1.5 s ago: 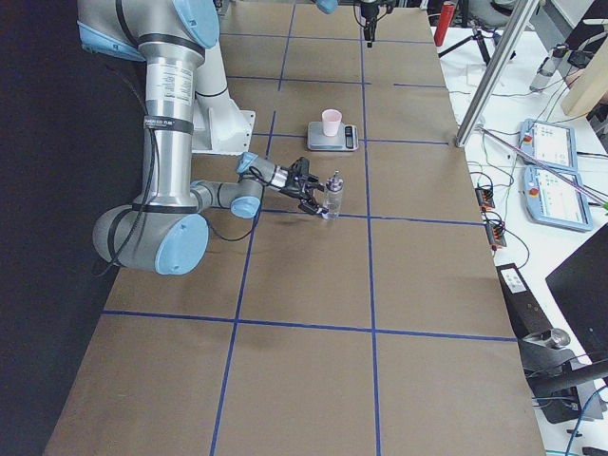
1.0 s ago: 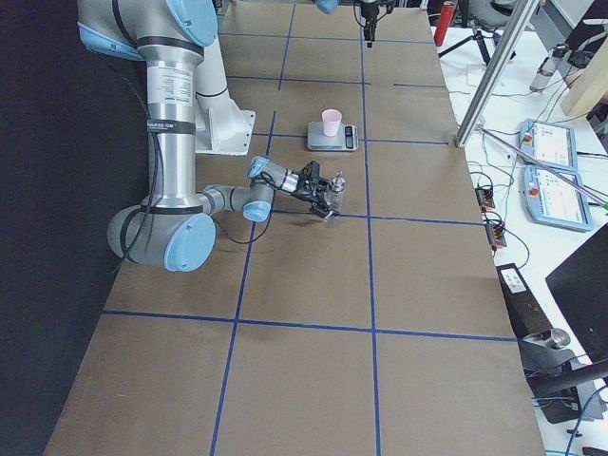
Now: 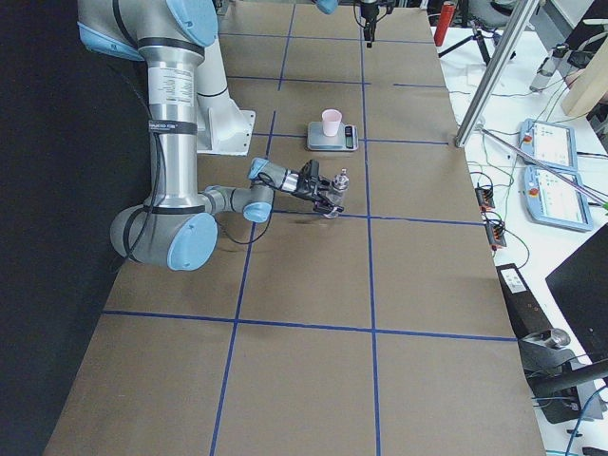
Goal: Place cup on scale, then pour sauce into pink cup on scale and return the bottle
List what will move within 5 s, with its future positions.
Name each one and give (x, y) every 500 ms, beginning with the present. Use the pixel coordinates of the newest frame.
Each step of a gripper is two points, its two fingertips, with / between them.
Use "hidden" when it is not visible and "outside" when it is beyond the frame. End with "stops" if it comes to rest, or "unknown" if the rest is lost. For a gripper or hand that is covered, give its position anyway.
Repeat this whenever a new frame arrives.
clear glass sauce bottle with metal spout: (337, 195) (336, 187) (336, 179) (335, 169) (335, 156) (335, 146) (334, 137) (335, 131) stops
robot's right gripper: (344, 197)/(343, 211) (345, 191)/(345, 204) (345, 184)/(346, 195) (345, 171)/(347, 180) (345, 161)/(348, 167) (342, 154)/(345, 154) (342, 149)/(346, 145) (343, 143)/(347, 135) (344, 145)/(348, 135) (344, 145)/(349, 131) (345, 142)/(349, 127)

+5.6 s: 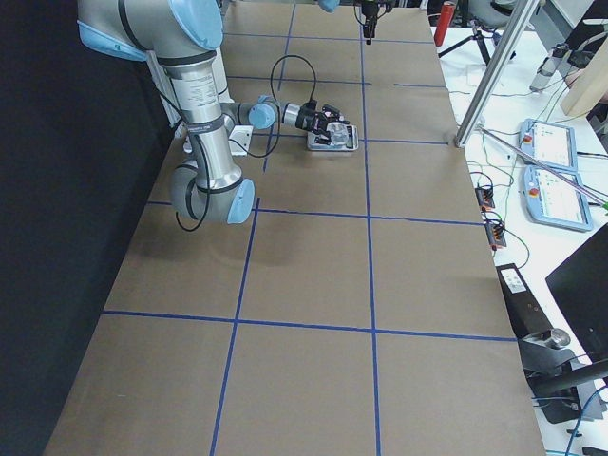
clear glass sauce bottle with metal spout: (338, 130) (338, 130) (338, 130) (337, 131) (336, 131) (334, 137) (332, 143) (331, 157) (331, 174) (331, 184) (332, 188)
robot's right gripper: (345, 141)/(350, 126) (345, 141)/(350, 126) (345, 141)/(350, 126) (346, 138)/(350, 125) (342, 142)/(347, 134) (339, 143)/(343, 143) (339, 152)/(341, 161) (340, 167)/(341, 179) (339, 180)/(339, 192) (340, 187)/(340, 199) (342, 191)/(341, 203)

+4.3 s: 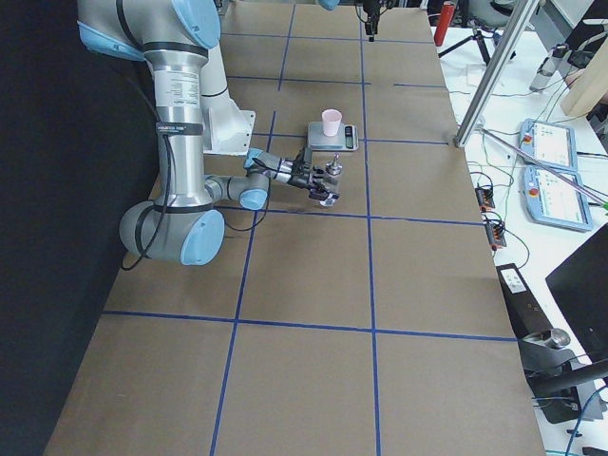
robot's left gripper: (374, 39)/(371, 46) (374, 39)/(371, 46) (374, 39)/(371, 46) (375, 39)/(371, 46) (374, 39)/(371, 46) (374, 39)/(371, 46) (374, 39)/(370, 46) (374, 39)/(371, 46) (380, 30)/(376, 37) (387, 10)/(383, 16) outside
robot's right gripper: (339, 185)/(339, 197) (341, 190)/(341, 202) (342, 192)/(341, 204) (339, 193)/(338, 212) (331, 184)/(330, 203) (318, 189)/(319, 208) (310, 198)/(311, 218) (318, 215)/(320, 236) (354, 236)/(355, 262) (396, 239)/(404, 266) (387, 252)/(402, 281)

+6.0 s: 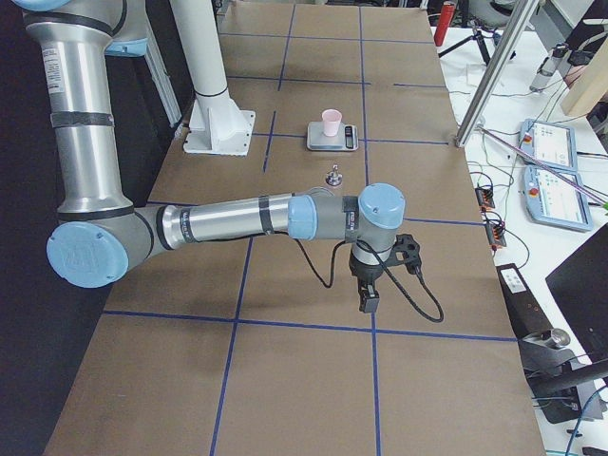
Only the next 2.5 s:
robot's right gripper: (357, 276)/(364, 309) (357, 272)/(365, 304) (358, 270)/(368, 301) stops

